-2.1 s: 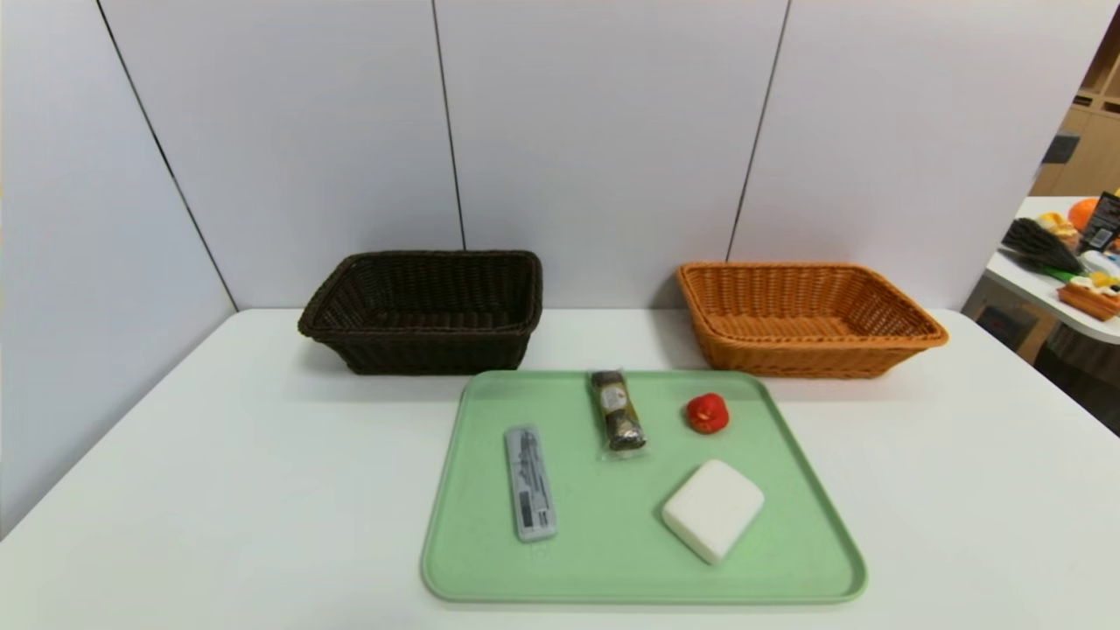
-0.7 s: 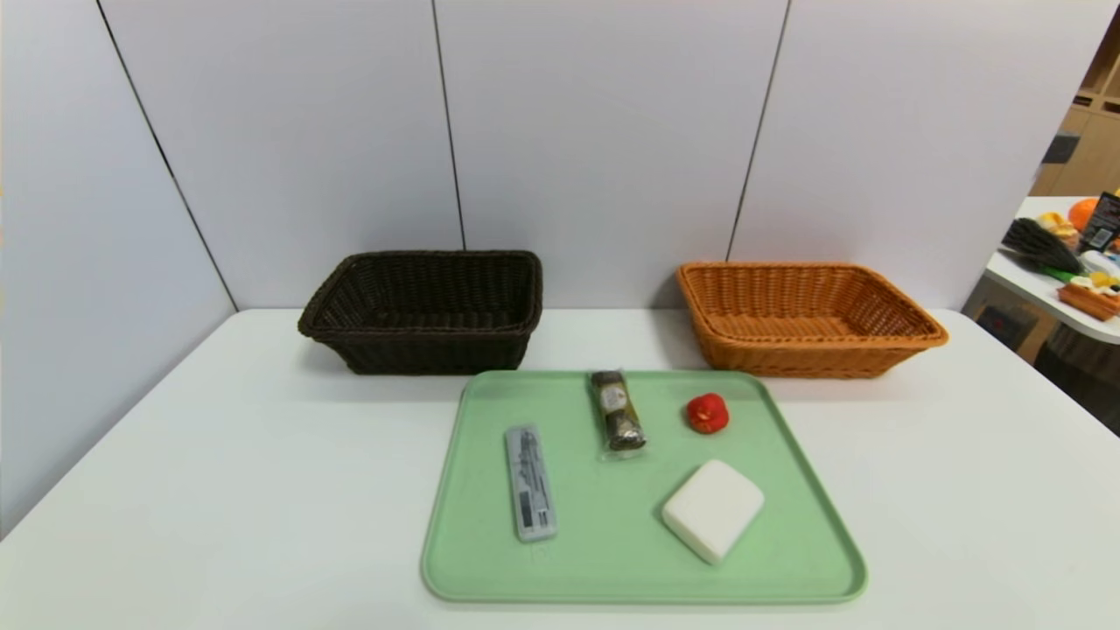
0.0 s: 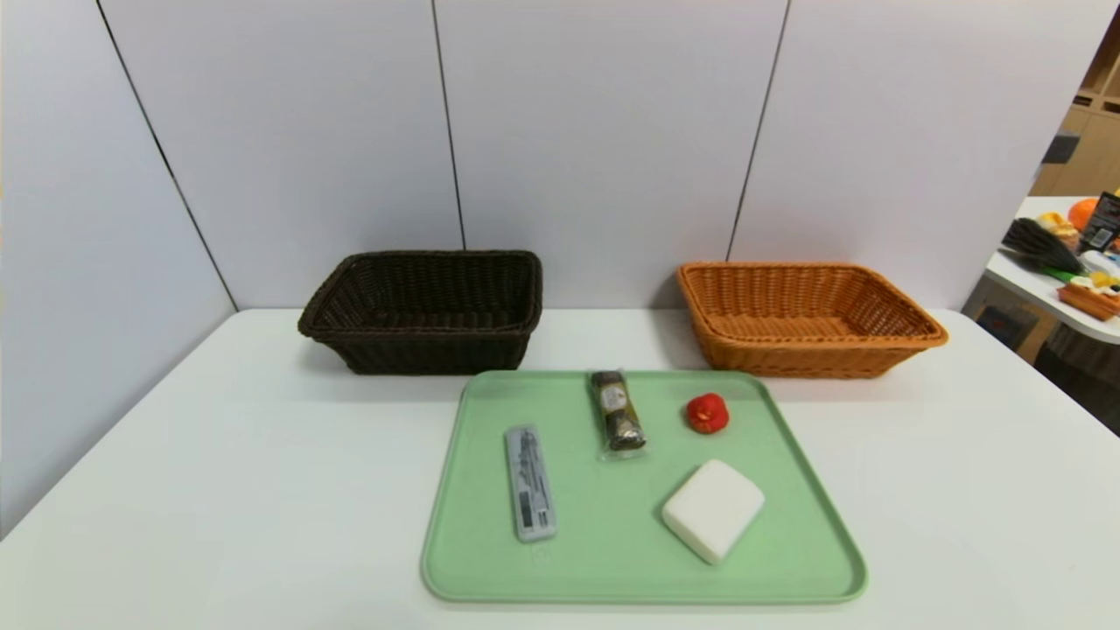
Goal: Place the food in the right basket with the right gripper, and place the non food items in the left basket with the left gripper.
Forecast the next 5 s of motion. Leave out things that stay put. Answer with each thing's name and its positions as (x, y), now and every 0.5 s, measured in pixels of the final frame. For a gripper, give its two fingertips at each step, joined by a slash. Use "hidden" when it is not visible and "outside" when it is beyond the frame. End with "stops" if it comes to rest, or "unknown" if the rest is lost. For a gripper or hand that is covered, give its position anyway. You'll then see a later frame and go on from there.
robot's left gripper: outside outside (24, 519)/(144, 540) (158, 404)/(244, 425) (326, 385)/(395, 416) (502, 382)/(578, 431) (636, 403)/(724, 465) (699, 445)/(785, 533) (704, 446)/(782, 532) (701, 445)/(782, 518) (694, 456)/(772, 528)
robot's right gripper: outside outside outside (1024, 500)/(1111, 477) (955, 470)/(1037, 453) (924, 485)/(1005, 469) (919, 474)/(1003, 467) (925, 473)/(1011, 470) (926, 484)/(1012, 481) stops

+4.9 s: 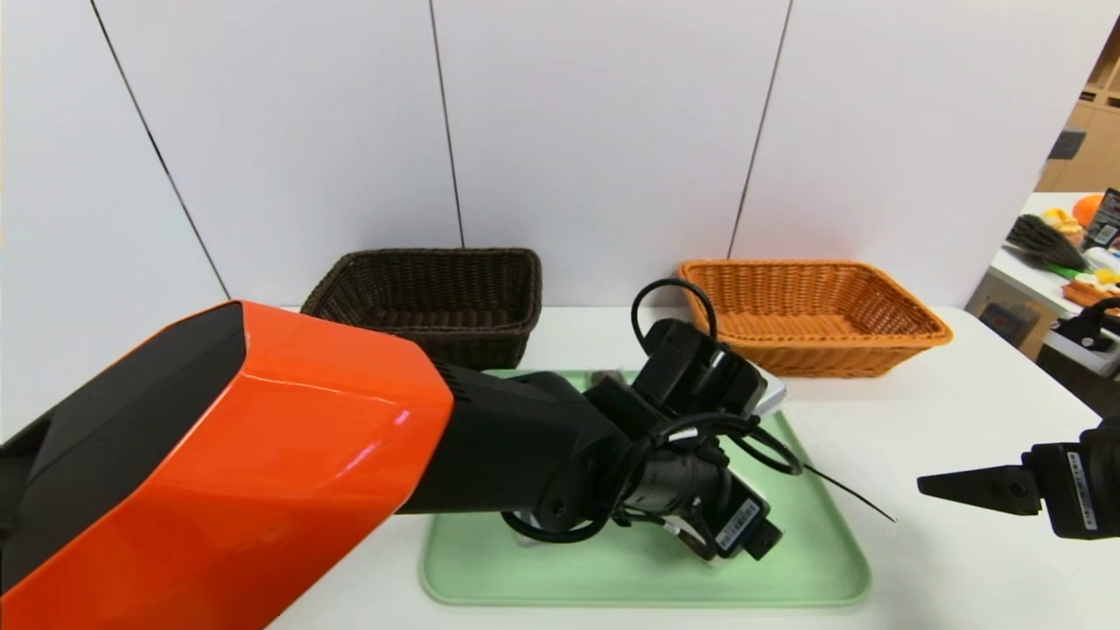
white square block: (712, 511) (717, 513) (728, 507) (688, 453) (564, 339) (436, 251) (423, 271) (418, 291) (420, 311) (424, 318) hidden
robot's left gripper: (694, 454)/(773, 526) (696, 474)/(762, 535) (706, 491)/(751, 534) (697, 412)/(746, 448) (570, 273)/(614, 289) (421, 244)/(459, 249) (401, 271)/(437, 274) (409, 289)/(443, 290) (406, 289)/(448, 290) (400, 279)/(453, 279) (434, 244)/(505, 243)

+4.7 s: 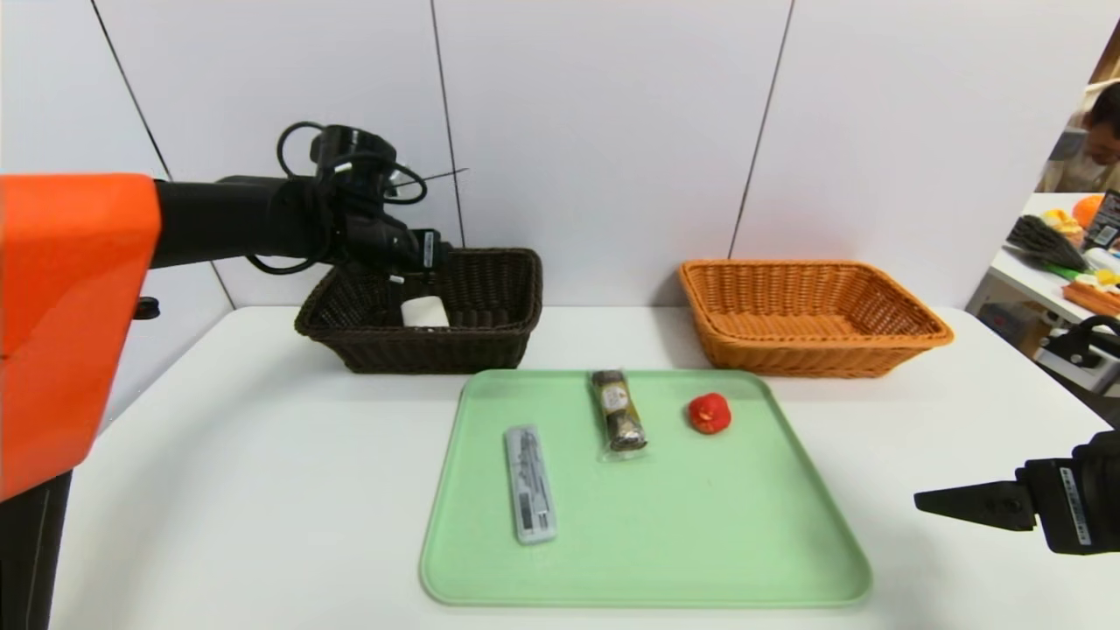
grey flat plastic case: (530, 483) (530, 483) (530, 483) (530, 483) (530, 483) (530, 483) (530, 483) (530, 483) (523, 481) (487, 401) (436, 284)
robot's left gripper: (403, 262)/(461, 260) (454, 254)/(533, 255) (478, 327)/(567, 328) (459, 383)/(553, 377) (464, 434)/(557, 423) (476, 468)/(565, 456) (478, 478)/(567, 466) (497, 480)/(553, 472) (510, 475)/(537, 471) (474, 395)/(504, 394) (419, 248)/(448, 254)
robot's right gripper: (922, 505)/(1007, 500) (925, 502)/(1009, 497) (925, 503)/(1009, 497) (924, 506)/(1008, 501) (921, 509)/(1005, 502) (923, 512)/(1007, 506) (926, 514)/(1010, 507) (927, 514)/(1011, 507) (929, 515)/(1013, 507) (934, 528)/(1019, 520) (940, 536)/(1025, 527)

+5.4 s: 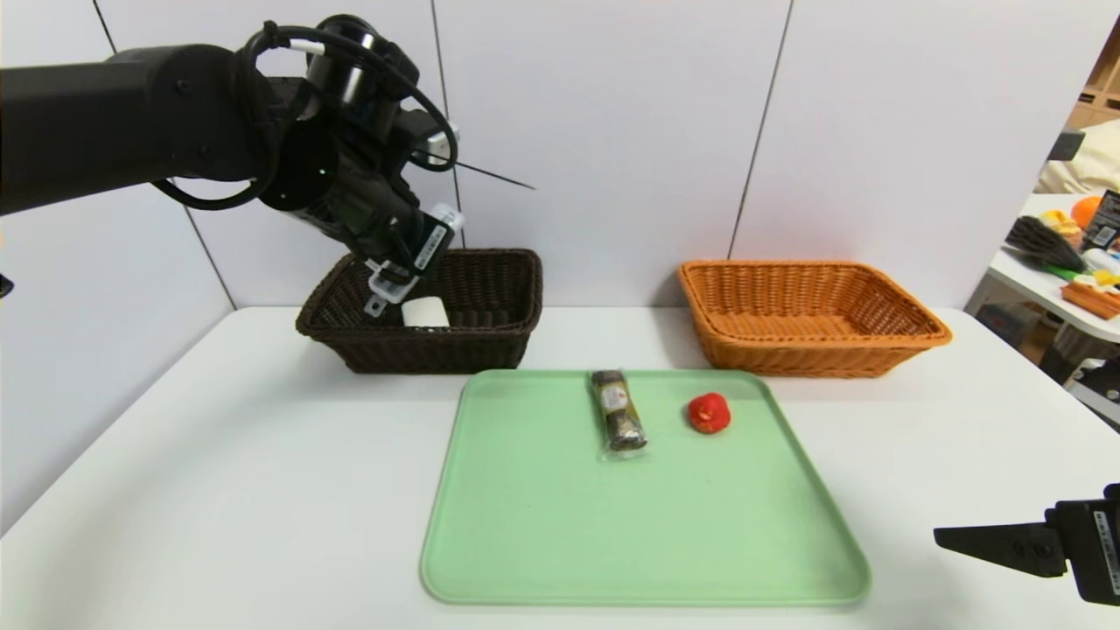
grey flat plastic case: (417, 256) (428, 266) (437, 276) (445, 293) (474, 326) (474, 329) hidden hidden hidden (474, 329) (474, 329)
robot's left gripper: (413, 243)/(435, 254) (427, 250)/(441, 267) (438, 264)/(448, 282) (437, 266)/(453, 294) (430, 244)/(461, 288) (478, 227)/(536, 264) (567, 277)/(644, 308) (632, 344)/(718, 378) (646, 379)/(728, 417) (660, 383)/(740, 420) (668, 394)/(746, 432)
robot's right gripper: (942, 541)/(1028, 532) (941, 549)/(1026, 539) (938, 560)/(1024, 550) (939, 567)/(1024, 557) (940, 569)/(1026, 560) (945, 567)/(1031, 557) (953, 569)/(1040, 558) (955, 568)/(1042, 557) (954, 576)/(1041, 565) (954, 585)/(1042, 574) (953, 591)/(1041, 580)

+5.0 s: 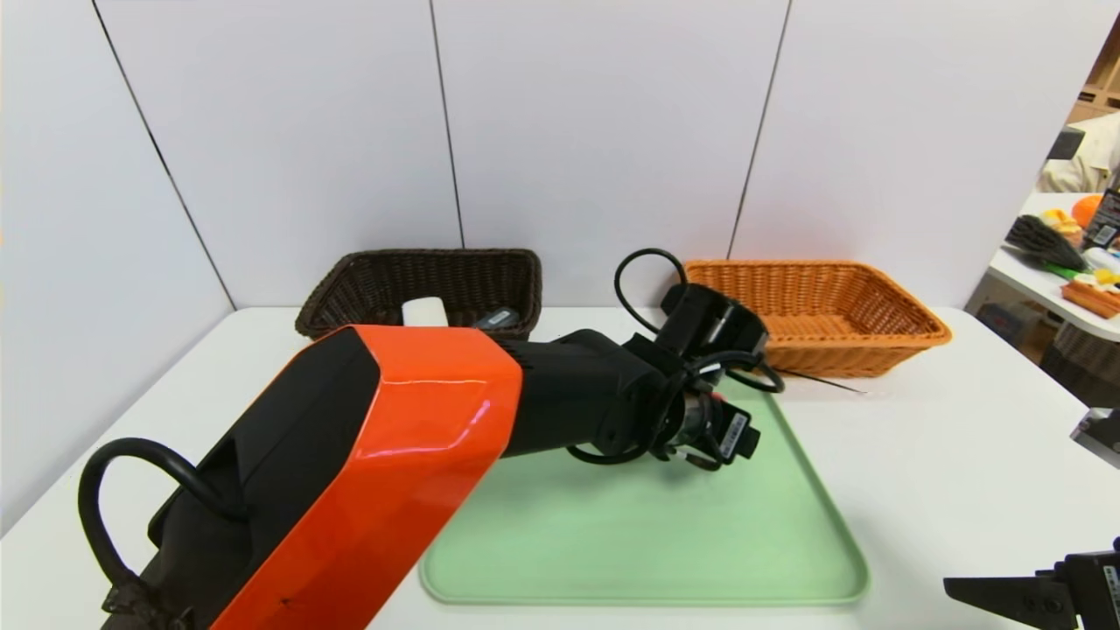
robot's left gripper: (668, 394)/(746, 432) (667, 400)/(743, 438) (687, 407)/(718, 423) (702, 414)/(703, 415) (704, 402)/(706, 403) (709, 364)/(711, 364) (684, 322)/(686, 322) (595, 293)/(647, 310) (453, 285)/(539, 311) (258, 329)/(359, 356) (222, 378)/(327, 406)
robot's right gripper: (953, 591)/(1041, 580) (953, 593)/(1040, 582) (953, 593)/(1040, 581) (953, 596)/(1040, 584) (953, 595)/(1040, 584) (954, 590)/(1042, 579) (956, 587)/(1044, 575) (965, 590)/(1052, 575) (980, 586)/(1066, 567) (983, 562)/(1063, 536) (910, 467)/(985, 448)

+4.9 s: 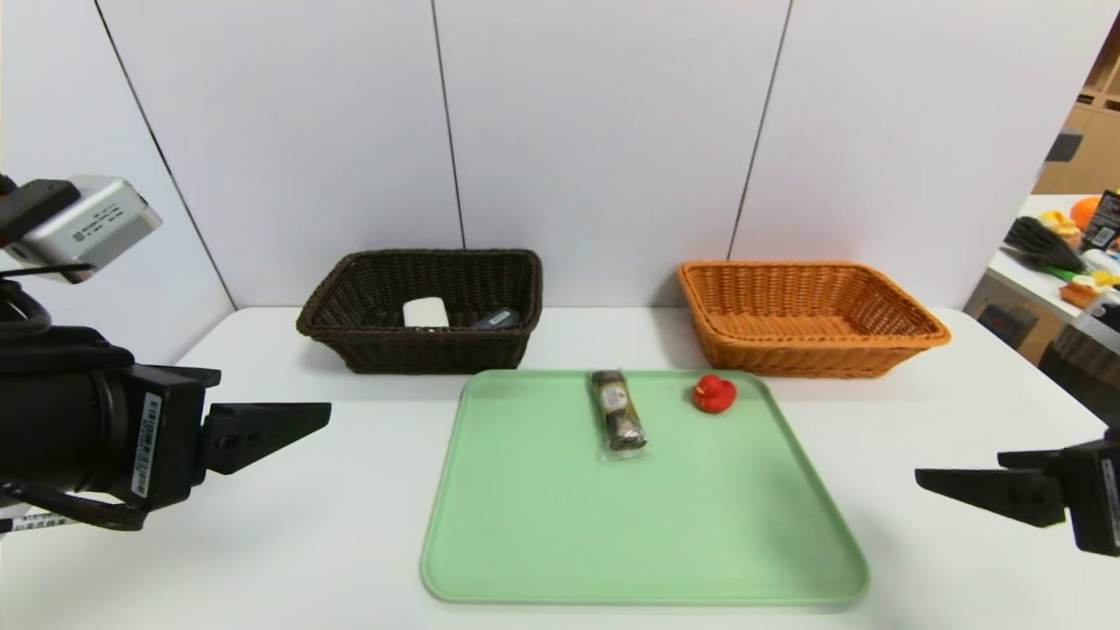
red toy duck: (712, 394) (712, 394) (712, 394) (712, 394) (712, 394) (712, 394) hidden (704, 395) (687, 357) (638, 291) (565, 260)
robot's left gripper: (218, 378)/(323, 407) (252, 386)/(356, 415) (271, 375)/(375, 402) (274, 378)/(377, 404) (275, 379)/(378, 406) (274, 381)/(377, 408) (273, 383)/(376, 410) (273, 383)/(376, 410) (271, 385)/(374, 412) (274, 375)/(377, 402) (273, 374)/(377, 400)
robot's right gripper: (925, 484)/(1001, 463) (787, 412)/(854, 396) (705, 414)/(779, 401) (684, 404)/(757, 393) (671, 397)/(740, 387) (673, 400)/(742, 391) (687, 401)/(730, 394) (695, 399)/(723, 395) (681, 366)/(708, 362) (635, 288)/(661, 283) (560, 258)/(583, 254)

